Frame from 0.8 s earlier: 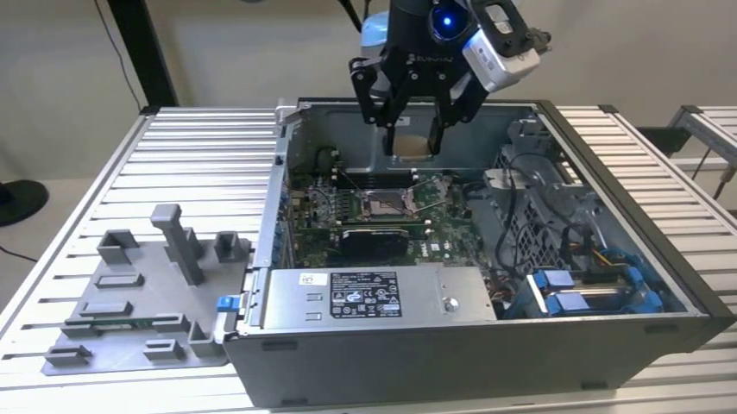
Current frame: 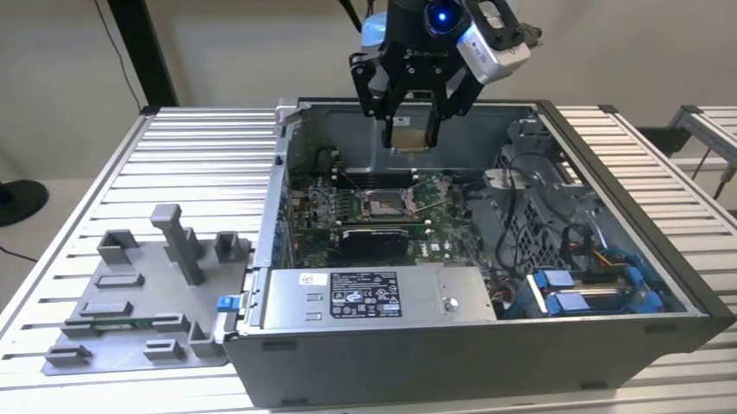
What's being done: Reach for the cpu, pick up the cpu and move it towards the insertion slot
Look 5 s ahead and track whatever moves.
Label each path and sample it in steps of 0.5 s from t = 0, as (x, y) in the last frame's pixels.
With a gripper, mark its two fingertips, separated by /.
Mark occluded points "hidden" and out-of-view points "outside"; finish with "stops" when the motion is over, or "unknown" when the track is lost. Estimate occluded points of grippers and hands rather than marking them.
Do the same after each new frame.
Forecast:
square gold cpu chip: (409, 138) (409, 138) (409, 137) (409, 137) (409, 135) (410, 129) (411, 123) (412, 118) (410, 114) (408, 109) (405, 106)
gripper: (406, 144)/(406, 144) (406, 144)/(406, 144) (406, 143)/(406, 143) (406, 142)/(406, 142) (407, 138)/(407, 138) (407, 133)/(407, 133) (409, 127)/(409, 127) (410, 122)/(410, 122) (410, 117)/(410, 117) (407, 111)/(407, 111) (404, 107)/(404, 107)

